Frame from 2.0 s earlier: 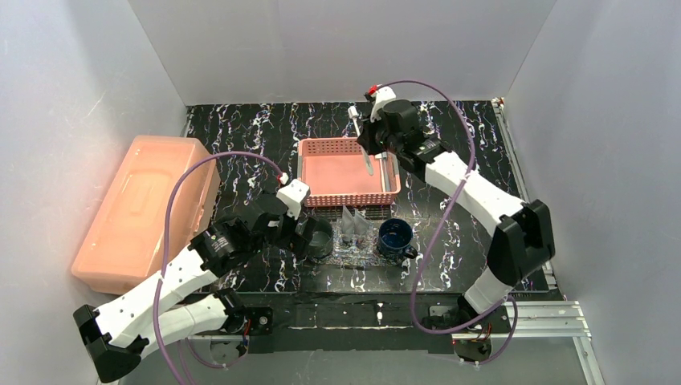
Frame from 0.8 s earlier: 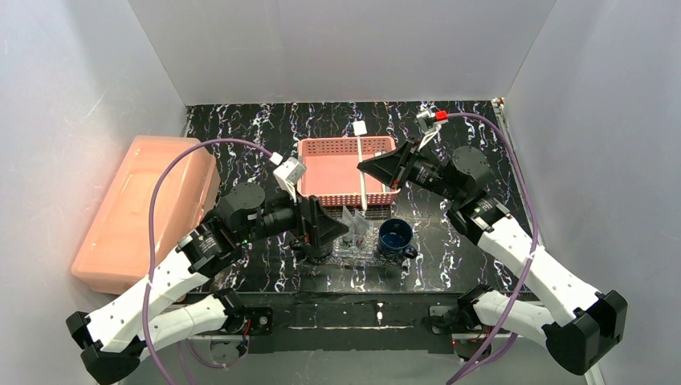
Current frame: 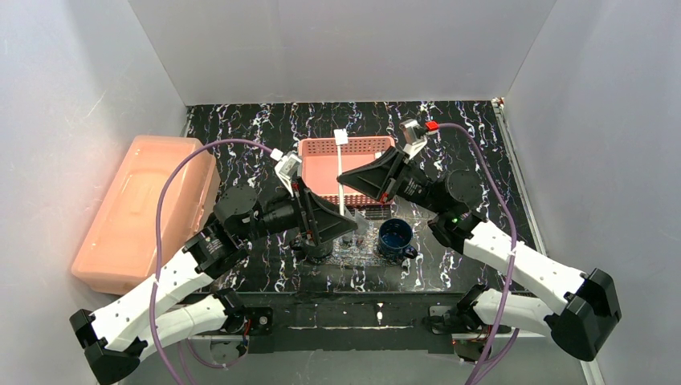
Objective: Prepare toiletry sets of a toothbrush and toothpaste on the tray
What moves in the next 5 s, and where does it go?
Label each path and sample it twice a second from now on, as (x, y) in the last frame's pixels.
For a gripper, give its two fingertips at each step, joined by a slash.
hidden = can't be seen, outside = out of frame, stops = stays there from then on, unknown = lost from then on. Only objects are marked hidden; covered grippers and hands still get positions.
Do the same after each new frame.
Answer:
white toothbrush: (340, 174) (338, 172) (338, 174) (339, 179) (333, 193) (329, 212) (330, 231) (331, 242) stops
robot's left gripper: (345, 210)/(354, 226) (350, 214)/(353, 225) (351, 220)/(351, 221) (351, 225)/(351, 227) (335, 238)/(336, 240) (322, 257)/(323, 259) (315, 272)/(315, 275) (312, 280)/(312, 282) (311, 282)/(311, 285) (311, 281)/(311, 286) (305, 252)/(314, 282)
robot's right gripper: (340, 175)/(340, 174) (336, 174)/(336, 174) (336, 176)/(336, 175) (337, 179)/(341, 171) (338, 189)/(349, 173) (345, 211)/(351, 187) (347, 226)/(348, 202) (349, 235)/(346, 215) (347, 237)/(345, 228) stops

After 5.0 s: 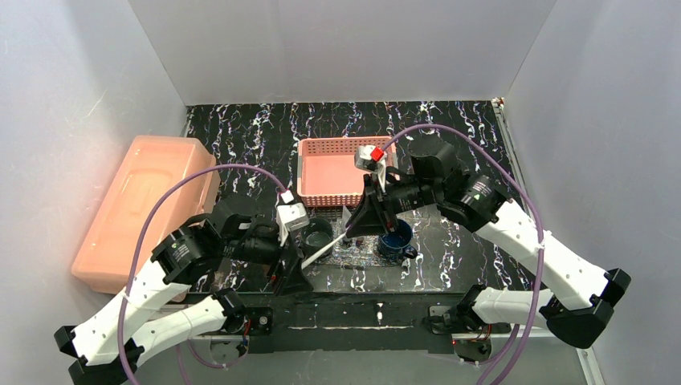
white toothbrush: (330, 244) (343, 243) (355, 238) (368, 234) hidden hidden hidden hidden hidden hidden hidden
robot's left gripper: (307, 258)/(314, 287) (299, 238)/(316, 265) (294, 230)/(315, 253) stops
robot's right gripper: (345, 233)/(345, 228) (347, 236)/(349, 230) (355, 237)/(360, 231) (368, 232)/(373, 227) (368, 237)/(373, 232) (365, 237)/(370, 232) stops

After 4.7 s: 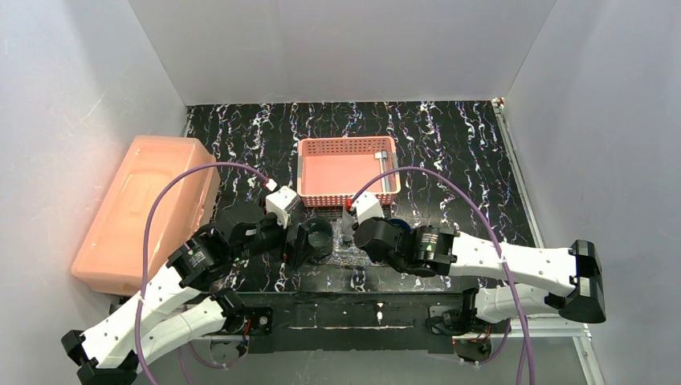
robot's right gripper: (365, 240)/(370, 237) (365, 239)/(372, 235) (364, 239)/(372, 234) (361, 223)/(371, 217) (366, 196)/(378, 190) (367, 187)/(382, 180) (365, 180)/(382, 173) (371, 172)/(375, 170) (380, 168)/(380, 168) (384, 168)/(384, 168) (386, 173)/(386, 173)

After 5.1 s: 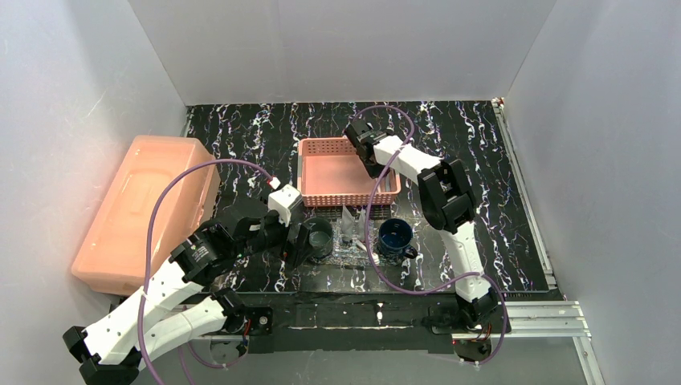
white toothbrush: (382, 172) (378, 172) (368, 173) (360, 174) (360, 174) (360, 174) (358, 174) (356, 174) (356, 174) (356, 161) (355, 152)
robot's right gripper: (386, 173)/(386, 173) (379, 176)/(379, 176) (370, 177)/(370, 177) (364, 177)/(369, 175) (358, 177)/(366, 175) (355, 177)/(364, 174) (355, 181)/(364, 178) (359, 179)/(360, 179) (359, 178)/(359, 178) (357, 155)/(357, 155) (355, 150)/(356, 149)

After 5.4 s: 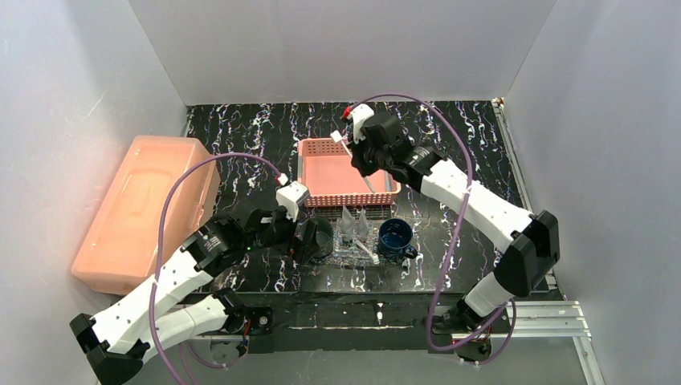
white toothbrush: (354, 163) (355, 181) (351, 199) (346, 214) (340, 221) (340, 222) (336, 228) (322, 240) (316, 235) (319, 227) (323, 225)
robot's left gripper: (296, 228)/(320, 247) (304, 220)/(327, 237) (308, 211)/(328, 224) (315, 212)/(331, 220) (319, 212)/(331, 216) (323, 213)/(328, 215) (325, 214)/(327, 215) (316, 225)/(318, 227) (307, 228)/(310, 230) (317, 230)/(320, 232) (323, 226)/(326, 229)
robot's right gripper: (355, 160)/(355, 160) (357, 180)/(357, 180) (352, 203)/(353, 202) (351, 219)/(351, 219) (350, 223)/(350, 223) (348, 226)/(348, 225) (349, 227)/(351, 224) (354, 225)/(366, 207) (358, 215)/(373, 198) (383, 185)/(400, 176) (384, 185)/(401, 177)

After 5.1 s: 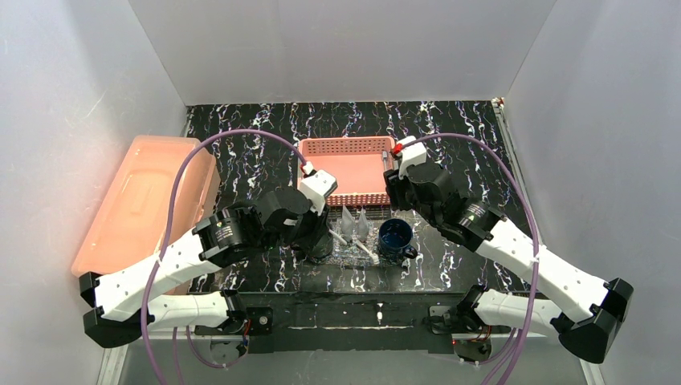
white toothbrush: (323, 224) (328, 228) (332, 229) (335, 231) (337, 232) (339, 234) (340, 236) (345, 242) stops
robot's left gripper: (325, 225)/(328, 227) (328, 225)/(331, 227) (331, 228)/(334, 231) (336, 230)/(339, 232) (340, 229)/(342, 232) (342, 230)/(344, 232) (341, 230)/(344, 233) (337, 231)/(343, 237) (332, 222)/(346, 234) (320, 203)/(346, 227) (294, 183)/(325, 203)
robot's right gripper: (387, 187)/(404, 180) (389, 187)/(406, 180) (390, 190)/(406, 183) (390, 192)/(406, 185) (391, 193)/(407, 186) (390, 194)/(408, 186) (389, 196)/(410, 187) (388, 196)/(410, 187) (387, 197)/(412, 187) (382, 195)/(413, 183) (396, 174)/(432, 167)

